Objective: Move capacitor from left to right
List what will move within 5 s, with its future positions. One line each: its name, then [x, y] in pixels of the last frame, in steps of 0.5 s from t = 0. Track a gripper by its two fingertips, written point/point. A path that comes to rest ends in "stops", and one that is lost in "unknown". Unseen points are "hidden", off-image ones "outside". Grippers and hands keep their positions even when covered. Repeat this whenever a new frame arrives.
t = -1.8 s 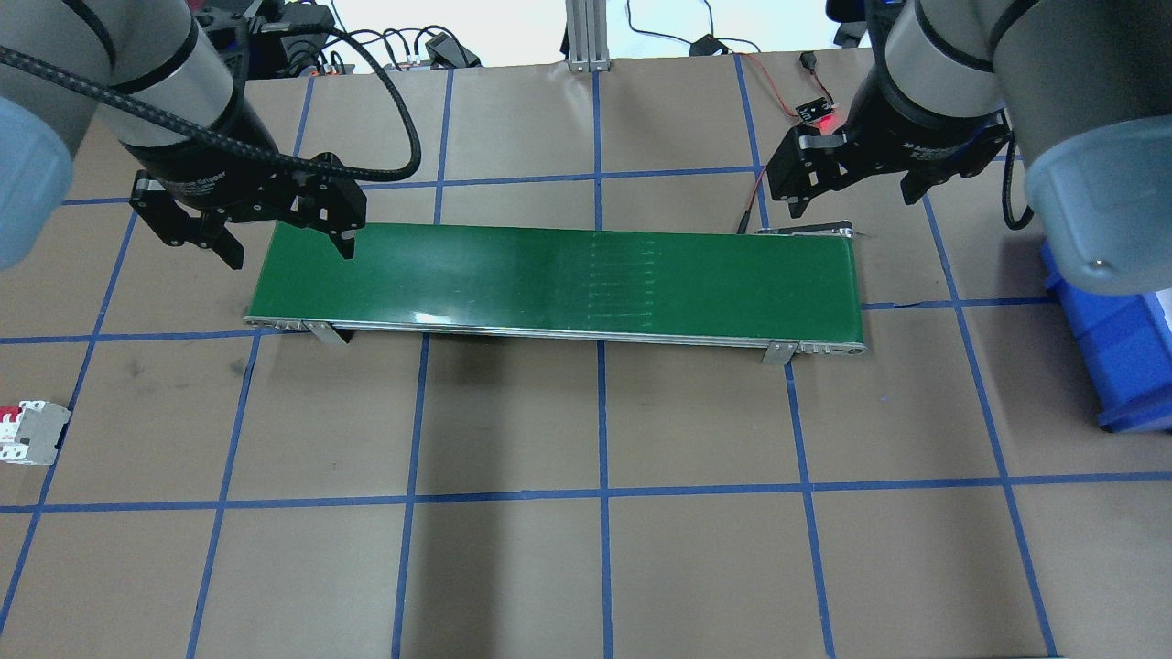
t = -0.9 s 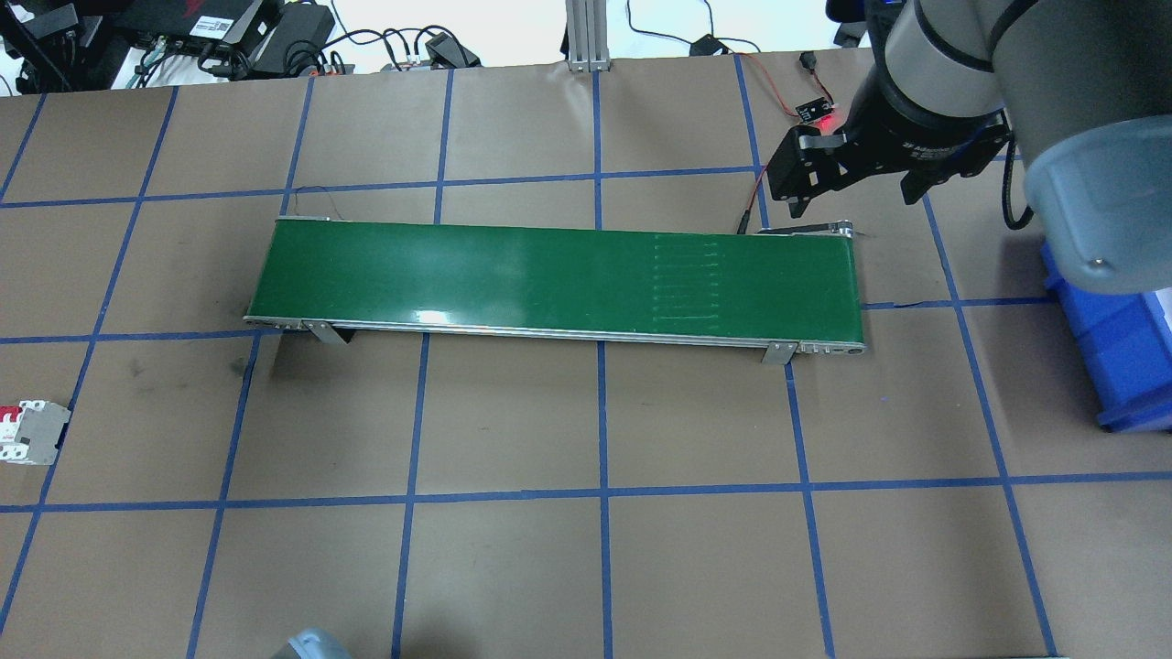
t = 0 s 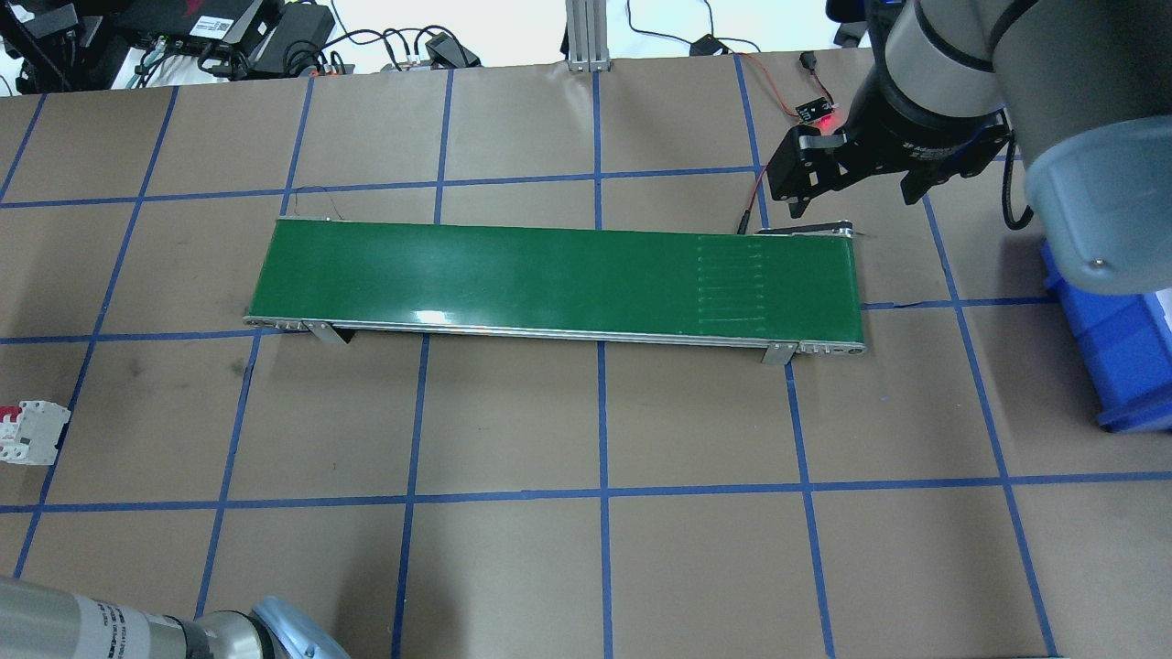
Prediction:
dark cylindrical capacitor: hidden hidden hidden hidden hidden hidden hidden hidden [77, 277] [254, 247] [295, 246]
robot's left gripper: outside outside outside outside outside outside outside outside [102, 255]/[130, 254] [253, 242]/[277, 244] [290, 242]/[311, 246]

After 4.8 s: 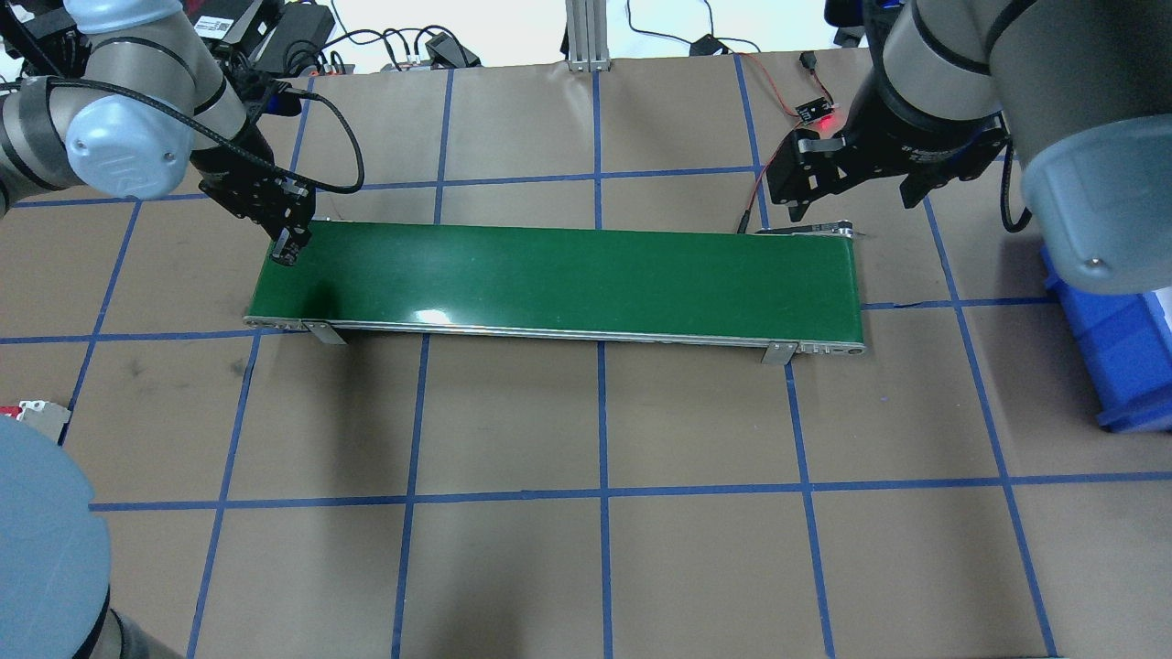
dark cylindrical capacitor: [289, 245] [300, 247] [302, 253] [311, 261] [326, 265] [347, 265] [388, 266] [418, 268] [449, 269] [479, 269] [501, 270]
robot's left gripper: [278, 239]/[300, 243] [291, 244]/[313, 247] [291, 249]/[313, 250] [293, 253]/[315, 254] [282, 247]/[333, 245] [261, 236]/[338, 231] [241, 235]/[333, 232] stops
robot's right gripper: [797, 222]/[901, 212] [792, 260]/[892, 250] [800, 318]/[901, 309] [765, 264]/[850, 257] [755, 250]/[830, 245] [765, 260]/[834, 259] [745, 271]/[810, 276] [743, 279]/[805, 287] stops

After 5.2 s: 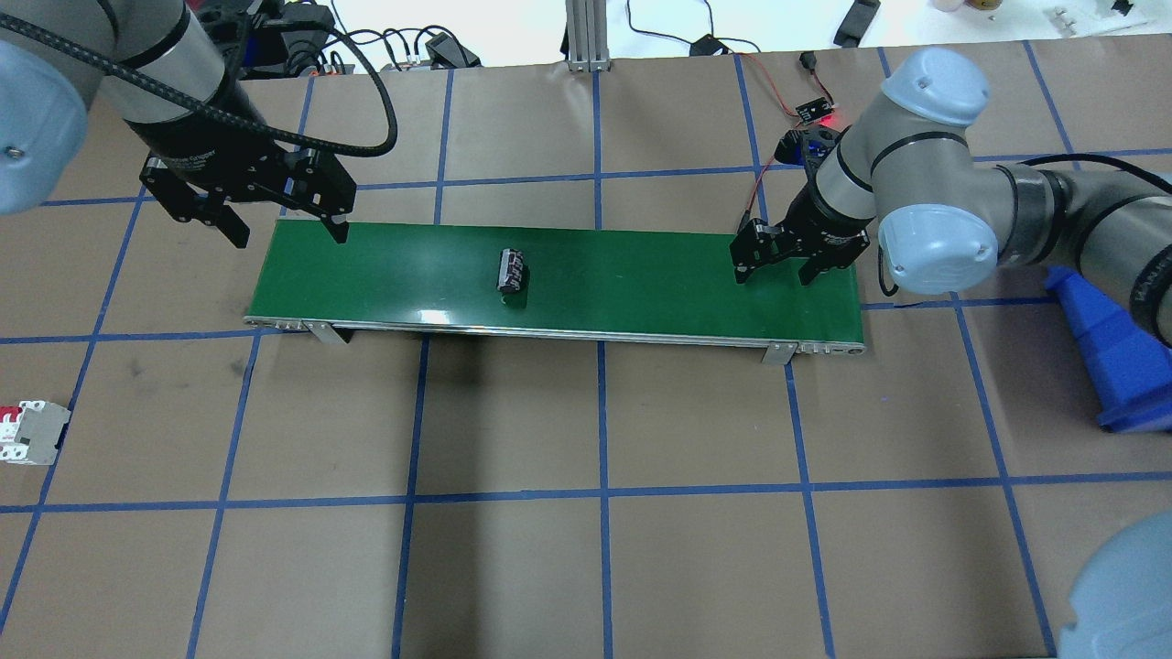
dark cylindrical capacitor: [511, 271] [560, 272] [595, 273] [623, 275] [646, 275] [680, 277] [724, 279] [759, 280] [797, 279] [917, 252] [1068, 216]
robot's right gripper: [743, 286]/[802, 288] [742, 286]/[802, 288] [742, 284]/[802, 288] [742, 284]/[802, 288] [741, 285]/[800, 290] [740, 284]/[799, 291] [736, 278]/[795, 288] [738, 283]/[794, 292] [781, 297]/[809, 299] [875, 256]/[901, 256] [1081, 237]/[1108, 230]

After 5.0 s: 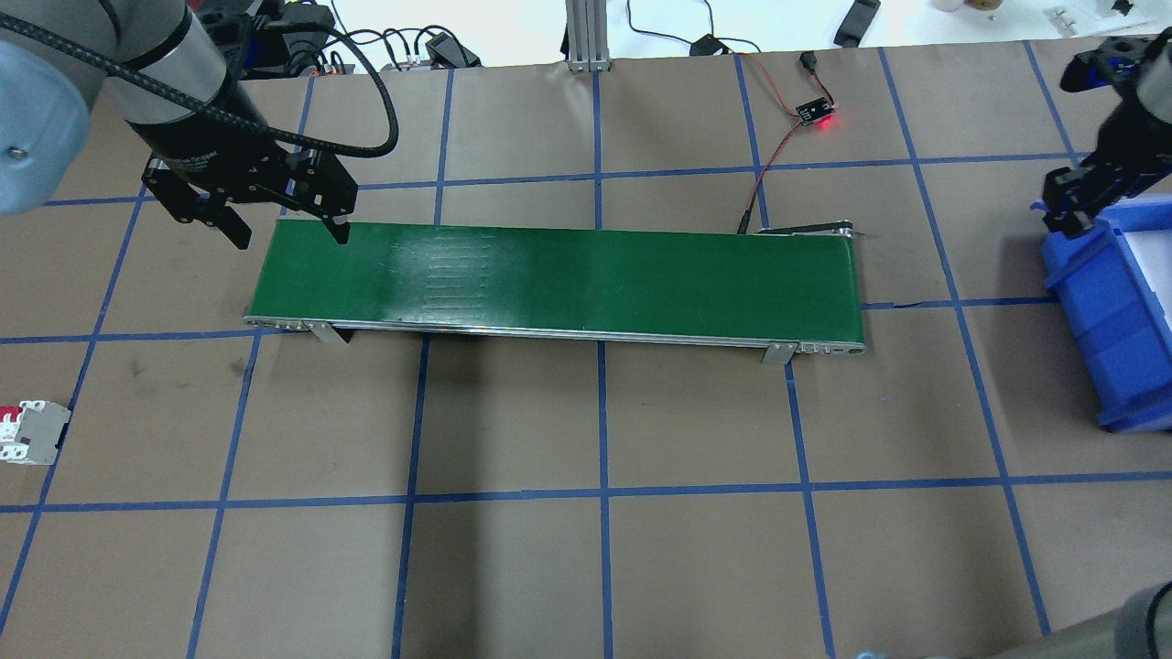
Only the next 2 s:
robot's right gripper: [1079, 237]/[1105, 230] outside [1170, 295]/outside [1135, 270]/outside [990, 248]/[1072, 223]

